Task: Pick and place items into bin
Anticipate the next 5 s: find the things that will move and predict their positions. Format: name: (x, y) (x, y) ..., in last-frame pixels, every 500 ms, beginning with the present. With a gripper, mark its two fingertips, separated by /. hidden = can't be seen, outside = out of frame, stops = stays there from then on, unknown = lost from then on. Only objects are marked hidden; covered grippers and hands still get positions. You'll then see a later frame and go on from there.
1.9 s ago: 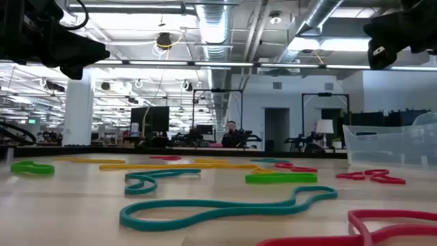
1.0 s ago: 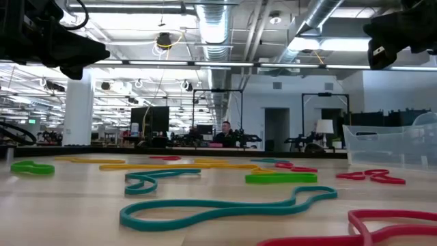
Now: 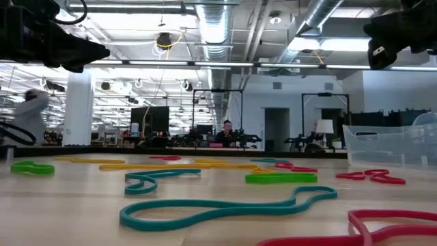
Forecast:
robot's left gripper: (108, 53)/(105, 51) (108, 54)/(105, 50) (111, 60)/(110, 58) (114, 41)/(115, 37) (128, 20)/(129, 17) (148, 50)/(151, 48) (155, 61)/(158, 59) (154, 63)/(157, 61) (151, 67)/(154, 66) (151, 68)/(153, 67) (148, 72)/(151, 71)
robot's right gripper: (371, 24)/(364, 29) (371, 24)/(364, 29) (371, 24)/(364, 29) (371, 24)/(364, 29) (371, 25)/(364, 29) (371, 10)/(364, 14) outside outside (251, 38)/(252, 41) (257, 103)/(259, 104) (263, 144)/(264, 143)

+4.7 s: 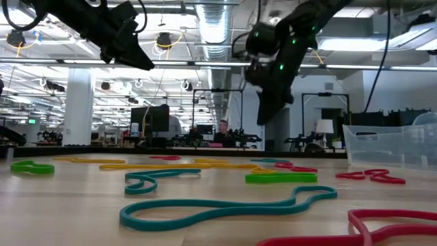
teal rubber band: (270, 161) (268, 160) (267, 160) (265, 159) (266, 160) (266, 160) (266, 160) (266, 160) (265, 160) (278, 135) (303, 95)
robot's left gripper: (150, 68)/(153, 68) (148, 72)/(150, 72) (148, 72)/(150, 72) (147, 73)/(150, 72) (147, 73)/(150, 73) (147, 74)/(149, 73) stops
robot's right gripper: (258, 126)/(260, 127) (263, 151)/(263, 150) (265, 159)/(265, 158) (261, 168)/(261, 167) (268, 121)/(268, 121) (264, 130)/(265, 130) (262, 151)/(262, 149) (257, 150)/(255, 148) (261, 167)/(259, 164) (258, 163)/(258, 162) (304, 87)/(304, 87)

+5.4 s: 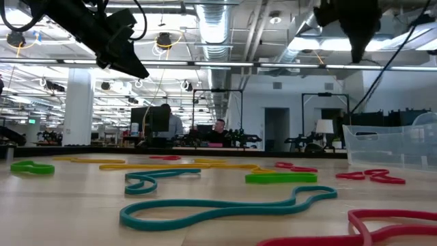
teal rubber band: (371, 77) (383, 113) (392, 143) (393, 150) (394, 156) (395, 161) (395, 161) (395, 161) (390, 162) (378, 163) (369, 163)
clear plastic bin: (395, 145) (395, 145) (395, 145) (395, 145) (395, 145) (395, 145) (395, 145) (395, 145) (392, 145) (385, 145) (379, 145)
robot's left gripper: (145, 77)/(148, 76) (146, 76)/(148, 75) (147, 75)/(149, 74) (147, 75)/(149, 74) (145, 77)/(148, 76) (145, 77)/(148, 75) (147, 75)/(150, 73) (151, 69)/(154, 67) stops
robot's right gripper: (358, 64)/(358, 64) (404, 111)/(404, 111) (390, 126)/(391, 125) (386, 95)/(386, 96) (422, 49)/(415, 57) outside outside outside outside outside outside

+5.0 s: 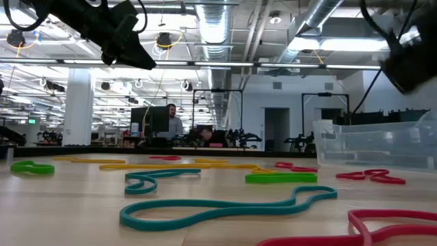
teal rubber band: hidden (390, 71) (357, 106) (360, 140) (365, 156) (365, 163) stops
teal rubber band: (156, 179) (156, 179) (156, 179) (156, 179) (156, 179) (156, 179) (156, 179) (156, 179) (153, 177) (154, 179) (253, 93)
robot's left gripper: (152, 68)/(155, 66) (152, 68)/(155, 66) (152, 68)/(154, 67) (151, 69)/(154, 67) (152, 68)/(154, 66) (153, 72)/(156, 70) (176, 97)/(173, 94) (183, 155)/(171, 153) (181, 172)/(168, 175) (188, 177)/(186, 178) (269, 75)/(269, 75)
robot's right gripper: outside (369, 82)/(369, 82) (354, 105)/(354, 105) (361, 133)/(363, 131) (352, 98)/(353, 98) (333, 20)/(332, 24) outside outside/(358, 8) outside stops

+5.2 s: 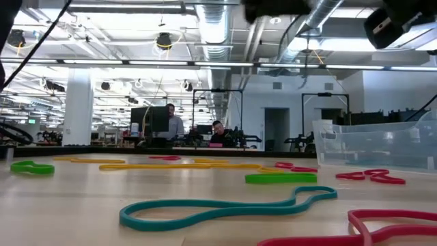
teal rubber band: (302, 49) (333, 82) (360, 115) (350, 120) (362, 157) stops
robot's left gripper: (311, 10)/(311, 10) (345, 44)/(345, 44) (365, 73)/(365, 73) (346, 94)/(347, 94) (348, 103)/(351, 103) (351, 82)/(354, 82) (262, 13)/(262, 11) outside (200, 58)/(198, 54) (208, 61)/(205, 58) (211, 64)/(208, 62)

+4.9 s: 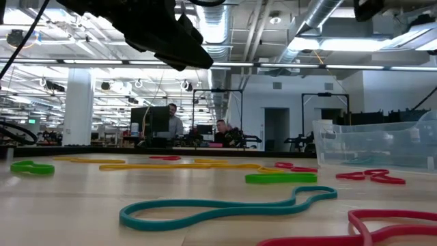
teal rubber band: hidden hidden hidden hidden hidden hidden (355, 60) (359, 108) (356, 140) (356, 149) (356, 154)
robot's left gripper: (210, 63)/(207, 61) (209, 73)/(206, 71) (207, 75)/(205, 74) (201, 80)/(199, 79) (201, 81)/(198, 80) (200, 81)/(198, 80) (200, 81)/(198, 79) (200, 81)/(198, 79) (201, 80)/(199, 78) (201, 79)/(199, 76) (209, 57)/(204, 52)
robot's right gripper: outside outside outside outside outside outside (347, 32)/(347, 32) (352, 101)/(352, 101) (359, 135)/(359, 132) (343, 106)/(344, 103) (318, 10)/(320, 13)

